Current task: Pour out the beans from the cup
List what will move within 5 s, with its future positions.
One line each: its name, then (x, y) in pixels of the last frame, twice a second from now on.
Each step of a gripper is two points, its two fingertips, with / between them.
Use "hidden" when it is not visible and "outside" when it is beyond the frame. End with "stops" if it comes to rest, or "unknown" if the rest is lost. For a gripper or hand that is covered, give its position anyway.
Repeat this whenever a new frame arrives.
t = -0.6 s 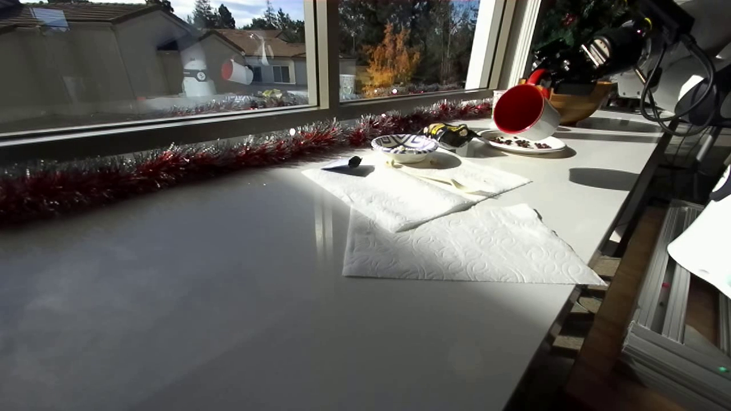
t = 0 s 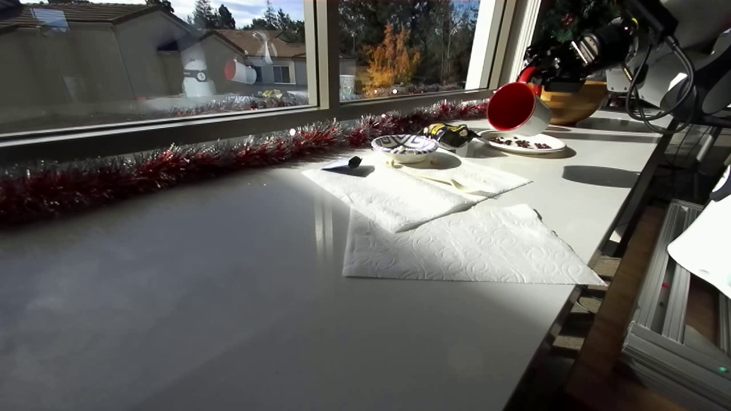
white mug with red interior and handle: (520, 108) (512, 118) (504, 127) (497, 134) (491, 139) (487, 143) (483, 146) (488, 148) (496, 149) (504, 150) (506, 150)
flat embossed paper towel: (460, 245) (460, 245) (460, 245) (460, 245) (460, 245) (460, 245) (460, 245) (466, 247) (474, 248) (483, 250) (481, 249)
gripper: (519, 82)/(517, 79) (509, 91)/(507, 88) (502, 106)/(499, 103) (496, 115)/(494, 113) (487, 116)/(485, 114) (481, 122)/(479, 120) (479, 125)/(477, 122) (488, 128)/(471, 111) (503, 133)/(475, 106) (516, 145)/(485, 121) (534, 157)/(499, 135)

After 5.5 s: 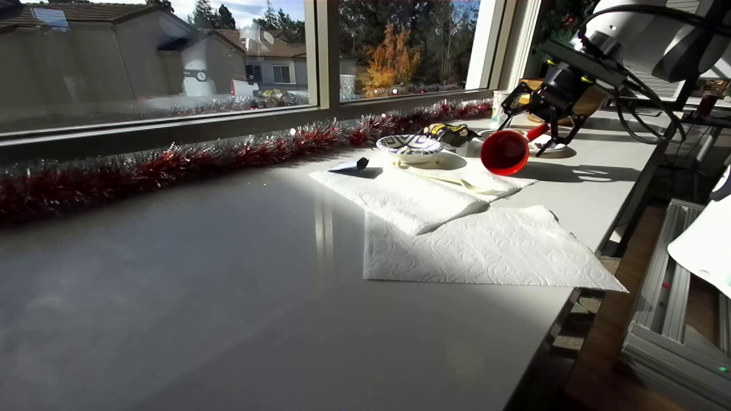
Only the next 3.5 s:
white mug with red interior and handle: (507, 150) (511, 152) (518, 154) (522, 155) (526, 155) (530, 156) (533, 157) (546, 161)
gripper: (536, 156)/(501, 134) (541, 156)/(505, 135) (554, 157)/(515, 136) (562, 155)/(522, 133) (570, 153)/(528, 132) (577, 155)/(535, 135) stops

